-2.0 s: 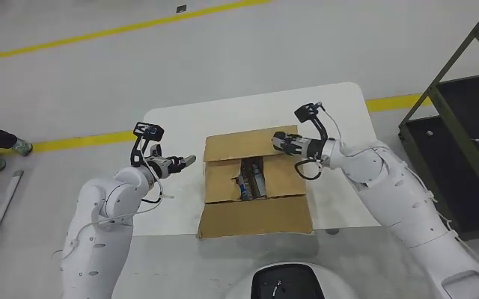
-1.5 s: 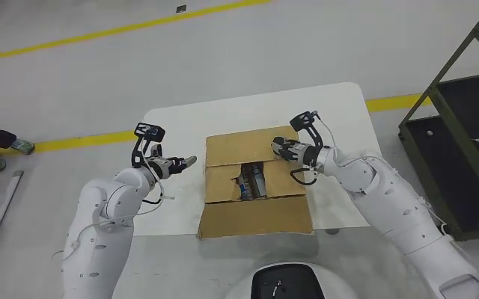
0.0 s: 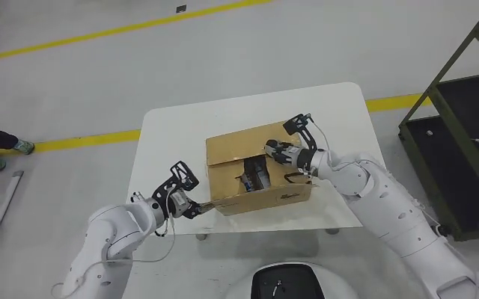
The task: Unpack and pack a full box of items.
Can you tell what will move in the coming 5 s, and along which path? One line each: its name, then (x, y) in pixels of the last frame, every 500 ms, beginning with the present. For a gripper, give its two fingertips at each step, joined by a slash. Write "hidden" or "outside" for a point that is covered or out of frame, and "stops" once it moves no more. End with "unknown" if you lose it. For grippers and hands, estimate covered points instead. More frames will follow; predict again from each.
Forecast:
robot's left gripper: (187, 172)/(214, 209) (180, 158)/(214, 183) (181, 160)/(215, 182) (161, 168)/(198, 179) (171, 170)/(206, 185) (188, 171)/(219, 190) (188, 160)/(216, 172) (179, 157)/(211, 167) (178, 151)/(210, 156) (167, 157)/(201, 175) (187, 162)/(216, 183)
robot's right gripper: (264, 148)/(265, 148) (279, 118)/(279, 118) (272, 145)/(272, 144) (267, 146)/(268, 146) stops

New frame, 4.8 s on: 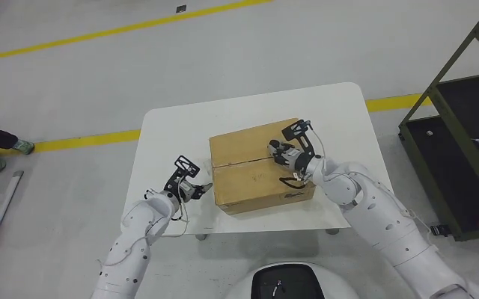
clear tape strip: (210, 169) (208, 167) (206, 166) (207, 164) (209, 161) (210, 158) (214, 154) (221, 150) (233, 150) (234, 150) (232, 155)
robot's left gripper: (184, 165)/(213, 187) (187, 157)/(218, 178) (203, 164)/(206, 166) (202, 161)/(203, 162) (182, 150)/(216, 169) (174, 144)/(211, 157) (184, 131)/(221, 147) (199, 112)/(237, 134) (230, 107)/(266, 136) (253, 95)/(289, 129) (190, 93)/(232, 117)
robot's right gripper: (268, 146)/(268, 146) (267, 147)/(267, 147) (266, 148)/(266, 148) (265, 148)/(265, 148) (264, 148)/(264, 148) (263, 147)/(263, 147) (263, 147)/(263, 147) (277, 132)/(277, 132) (317, 118)/(321, 118) (336, 113)/(353, 117) (308, 128)/(319, 132)

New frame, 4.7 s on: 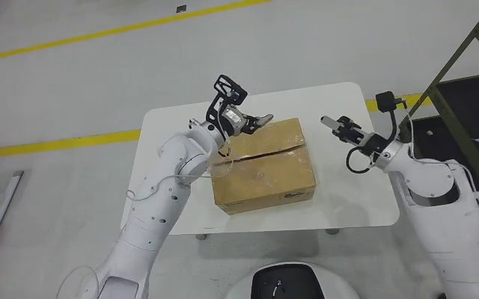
clear tape strip: (231, 151) (233, 157) (236, 163) (237, 167) (237, 168) (237, 168) (237, 170) (238, 168) (244, 163) (249, 158) (249, 158)
robot's left gripper: (236, 88)/(274, 120) (171, 111)/(214, 130) (158, 130)/(200, 145) (158, 130)/(200, 145) (158, 130)/(200, 145) (158, 130)/(200, 145) (158, 130)/(200, 145) (158, 130)/(200, 145) (160, 131)/(202, 147) (183, 133)/(203, 143) (198, 138)/(198, 138)
robot's right gripper: (322, 120)/(337, 125) (299, 139)/(305, 145) (291, 153)/(296, 161) (272, 165)/(294, 172) (266, 168)/(283, 171) (261, 169)/(279, 170) (257, 173)/(271, 173) (270, 177)/(270, 177) (278, 151)/(278, 151) (288, 151)/(288, 151) (289, 150)/(289, 150)

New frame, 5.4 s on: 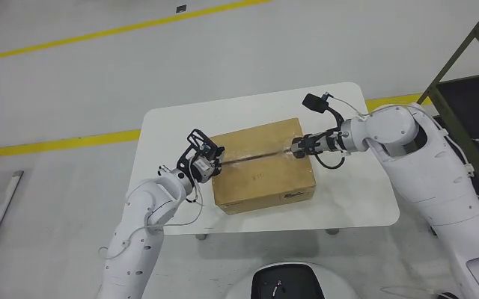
robot's left gripper: (225, 150)/(225, 150) (232, 152)/(232, 152) (234, 153)/(234, 154) (236, 153)/(236, 153) (238, 156)/(238, 157) (239, 157)/(239, 157) (238, 155)/(240, 158) (213, 135)/(245, 166) (162, 138)/(204, 156) (155, 140)/(197, 158) (155, 140)/(197, 158)
robot's right gripper: (290, 150)/(290, 150) (291, 152)/(291, 152) (292, 151)/(292, 151) (293, 149)/(293, 149) (292, 150)/(292, 150) (289, 150)/(299, 151) (303, 135)/(314, 138) (302, 112)/(303, 112) (293, 115)/(294, 115) (239, 148)/(239, 147) (233, 156)/(234, 156)

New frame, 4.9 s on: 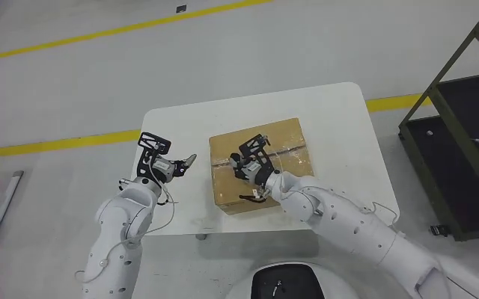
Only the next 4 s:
robot's left gripper: (155, 140)/(197, 158) (155, 140)/(197, 158) (155, 140)/(197, 158) (155, 140)/(197, 158) (156, 138)/(199, 156) (154, 131)/(200, 150) (155, 144)/(196, 157) (166, 153)/(185, 157) (149, 154)/(197, 166)
robot's right gripper: (229, 159)/(230, 158) (254, 149)/(254, 149) (301, 143)/(301, 143) (334, 124)/(334, 124) (307, 158)/(307, 157) (348, 132)/(349, 132) (350, 150)/(350, 150) (336, 158)/(370, 149) (331, 163)/(379, 150)

